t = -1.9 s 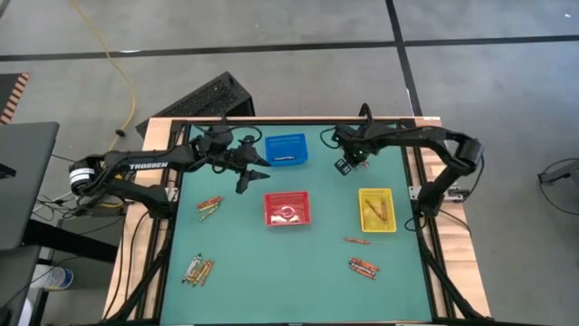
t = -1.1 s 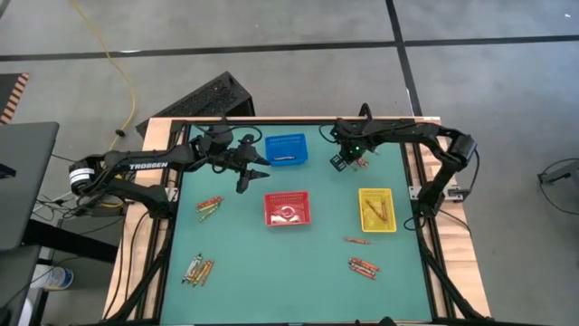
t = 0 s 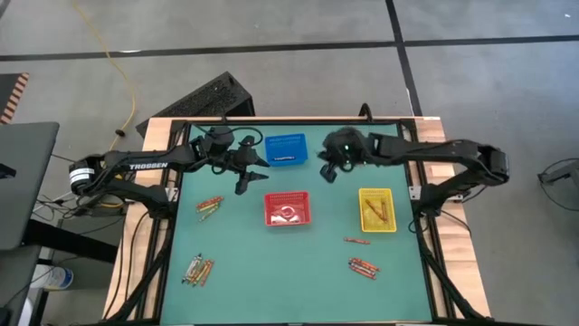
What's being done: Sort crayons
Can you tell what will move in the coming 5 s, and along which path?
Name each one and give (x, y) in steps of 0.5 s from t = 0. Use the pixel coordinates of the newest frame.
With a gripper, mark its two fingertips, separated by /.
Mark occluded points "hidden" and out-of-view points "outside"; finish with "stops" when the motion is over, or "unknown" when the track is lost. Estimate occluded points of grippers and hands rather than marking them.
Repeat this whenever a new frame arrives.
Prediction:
robot's left gripper: (270, 166)/(269, 176) (272, 175)/(270, 185) (270, 179)/(268, 188) (262, 180)/(262, 189) (244, 206)/(245, 215) (221, 236)/(224, 245) (195, 247)/(202, 254) (194, 257)/(201, 263) (189, 259)/(196, 266) stops
robot's right gripper: (318, 156)/(318, 156) (283, 185)/(283, 184) (281, 211)/(281, 211) (287, 210)/(287, 207) (288, 211)/(288, 205) (290, 247)/(289, 240) (296, 270)/(294, 263) (301, 279)/(299, 272) stops

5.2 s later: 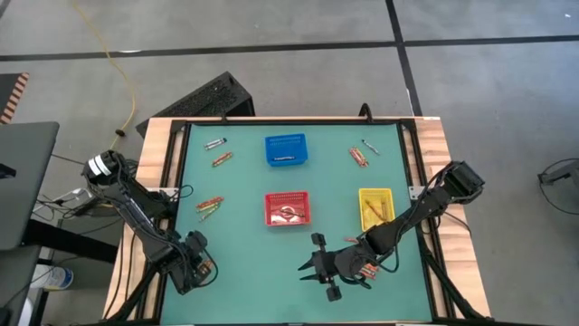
robot's left gripper: (194, 257)/(197, 260) (201, 251)/(204, 254) (213, 243)/(216, 248) (208, 239)/(212, 244) (211, 240)/(215, 246) (213, 244)/(217, 249) (214, 246)/(216, 247) (234, 233)/(235, 233) (277, 207)/(277, 207) (284, 144)/(284, 144) (288, 140)/(288, 140)
robot's right gripper: (301, 279)/(299, 271) (301, 279)/(299, 271) (301, 278)/(299, 270) (302, 279)/(300, 271) (303, 279)/(301, 272) (303, 280)/(301, 272) (304, 281)/(302, 274) (305, 280)/(304, 272) (307, 263)/(306, 255) (322, 240)/(321, 232) (335, 223)/(335, 217)

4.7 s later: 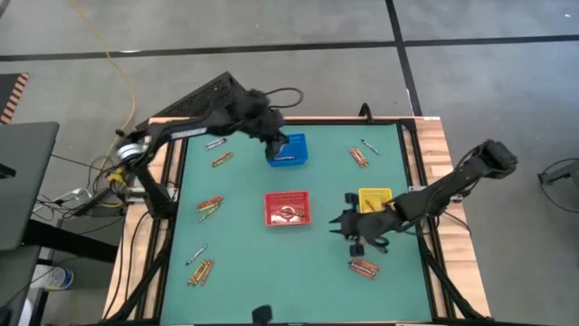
robot's left gripper: (289, 140)/(289, 140) (290, 140)/(290, 140) (289, 137)/(290, 141) (271, 131)/(273, 137) (239, 140)/(242, 145) (218, 137)/(221, 141) (218, 133)/(221, 137) (219, 138)/(222, 142) (219, 138)/(222, 142) stops
robot's right gripper: (331, 231)/(330, 223) (335, 215)/(336, 209) stops

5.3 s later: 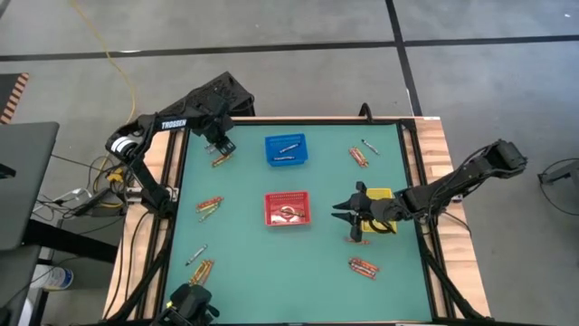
blue crayon: (216, 147) (217, 146) (223, 144) hidden hidden hidden hidden hidden (285, 156) stops
robot's left gripper: (222, 141)/(226, 144) (223, 146)/(225, 148) (239, 139)/(239, 140) (280, 143)/(281, 143) (288, 139)/(288, 139) (289, 143)/(289, 143) (292, 142)/(293, 143) (294, 148)/(294, 149) (292, 151)/(292, 152) (289, 151)/(290, 156) (282, 143)/(283, 149)
robot's right gripper: (332, 214)/(333, 208) (332, 214)/(333, 208) (332, 214)/(333, 208) (331, 210)/(333, 204) (332, 213)/(333, 207) (329, 213)/(330, 207) (313, 219)/(315, 214) (308, 226)/(309, 220) (308, 222)/(309, 216) (308, 223)/(309, 216) (310, 227)/(311, 221)

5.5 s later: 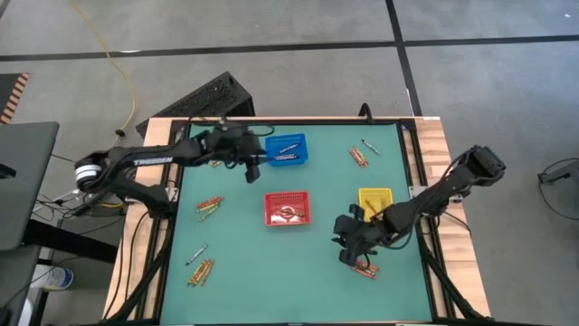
robot's left gripper: (268, 153)/(269, 158) (263, 158)/(264, 163) (264, 157)/(265, 162) (249, 149)/(250, 154) (247, 149)/(249, 154) (247, 148)/(249, 153) (247, 147)/(249, 153) (236, 151)/(237, 157) (228, 155)/(231, 161) (229, 157)/(231, 163) (233, 160)/(236, 165)
robot's right gripper: (333, 240)/(334, 234) (346, 243)/(347, 238) (350, 243)/(351, 237) (350, 242)/(351, 237) (348, 240)/(348, 240) (342, 226)/(342, 226) (370, 202)/(370, 202) (376, 200)/(376, 200) (372, 199)/(372, 199) (375, 205)/(378, 204) (369, 198)/(375, 195)

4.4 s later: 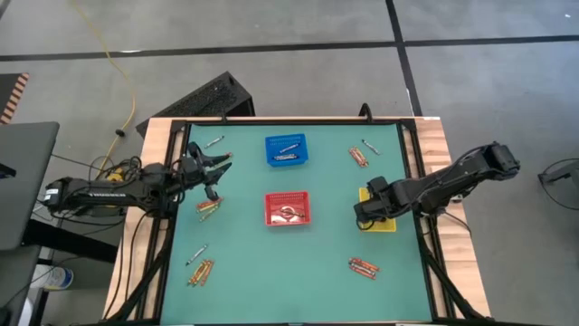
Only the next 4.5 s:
robot's left gripper: (229, 157)/(231, 162) (232, 160)/(234, 165) (236, 167)/(239, 172) (225, 149)/(229, 152) (217, 135)/(220, 138) (223, 142)/(227, 145) (226, 148)/(229, 152) (217, 170)/(220, 174) (221, 193)/(223, 197) (224, 195)/(225, 199)
robot's right gripper: (375, 204)/(376, 204) (372, 202)/(378, 199) (339, 205)/(342, 200) (332, 219)/(334, 213) (327, 229)/(329, 222) stops

